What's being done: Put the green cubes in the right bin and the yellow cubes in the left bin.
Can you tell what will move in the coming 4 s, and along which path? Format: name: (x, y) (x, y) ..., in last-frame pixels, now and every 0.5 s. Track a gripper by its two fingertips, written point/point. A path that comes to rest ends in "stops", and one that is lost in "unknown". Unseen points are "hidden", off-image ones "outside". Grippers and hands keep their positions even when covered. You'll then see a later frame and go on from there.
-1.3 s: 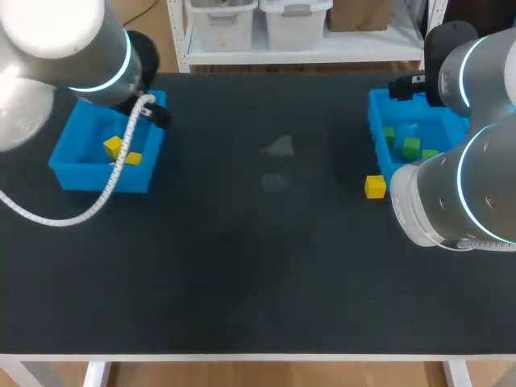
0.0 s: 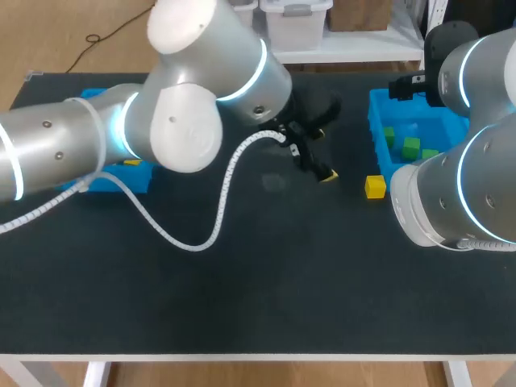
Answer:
yellow cube: (375, 187) (375, 187) (375, 187) (375, 187) (375, 187) (376, 188) (363, 180) (304, 136) (193, 99)
robot's left gripper: (317, 139)/(328, 176) (346, 152)/(356, 190) (353, 154)/(365, 190) (356, 163)/(368, 201) (361, 162)/(373, 199) (369, 165)/(381, 202) (368, 177)/(371, 190) (309, 127)/(317, 138) (187, 81)/(200, 90)

